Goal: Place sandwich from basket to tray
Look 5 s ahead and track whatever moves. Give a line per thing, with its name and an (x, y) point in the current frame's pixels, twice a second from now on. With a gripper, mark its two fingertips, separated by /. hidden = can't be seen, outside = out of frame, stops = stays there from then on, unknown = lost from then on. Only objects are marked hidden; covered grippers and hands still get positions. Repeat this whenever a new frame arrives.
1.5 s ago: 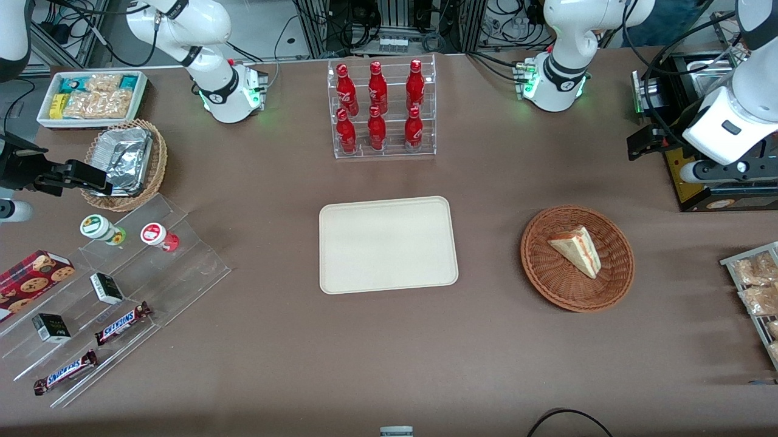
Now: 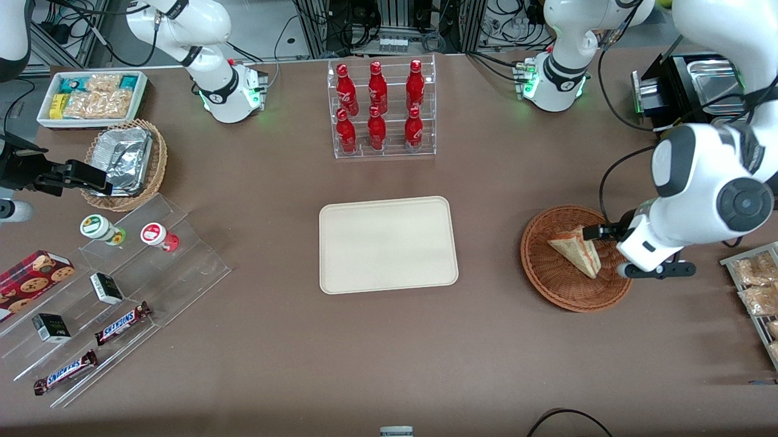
triangular wrapped sandwich: (577, 250) (577, 250) (577, 250) (577, 250) (577, 250) (577, 250) (578, 249) (553, 253) (507, 251) (446, 245) (395, 239)
gripper: (588, 237)/(628, 234) (584, 249)/(620, 240) (582, 245)/(610, 226) (579, 247)/(603, 225) (570, 254)/(592, 233) (569, 252)/(587, 233) (577, 239)/(584, 232) (572, 241)/(577, 238) (494, 239)/(499, 238) (426, 233)/(432, 232) (392, 223)/(398, 223)

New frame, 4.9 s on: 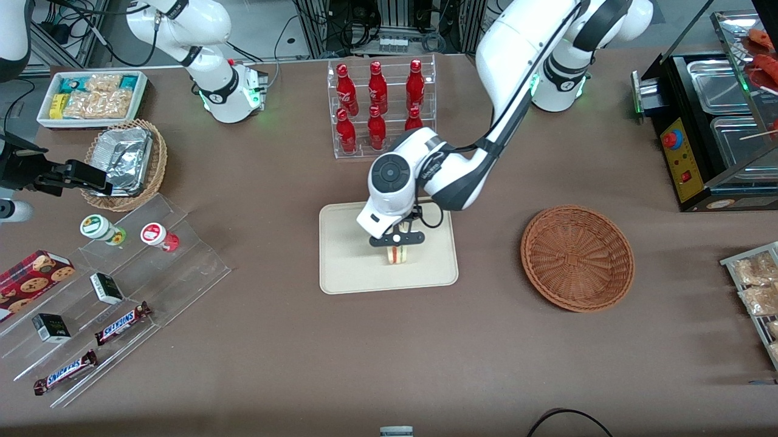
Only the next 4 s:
gripper: (395, 224)/(400, 223) (390, 226)/(395, 225) (389, 229)/(394, 228) (384, 231)/(399, 228) (371, 232)/(404, 226) (397, 233)/(435, 231) (483, 249)/(524, 253) (566, 234)/(610, 239) (591, 201)/(637, 204)

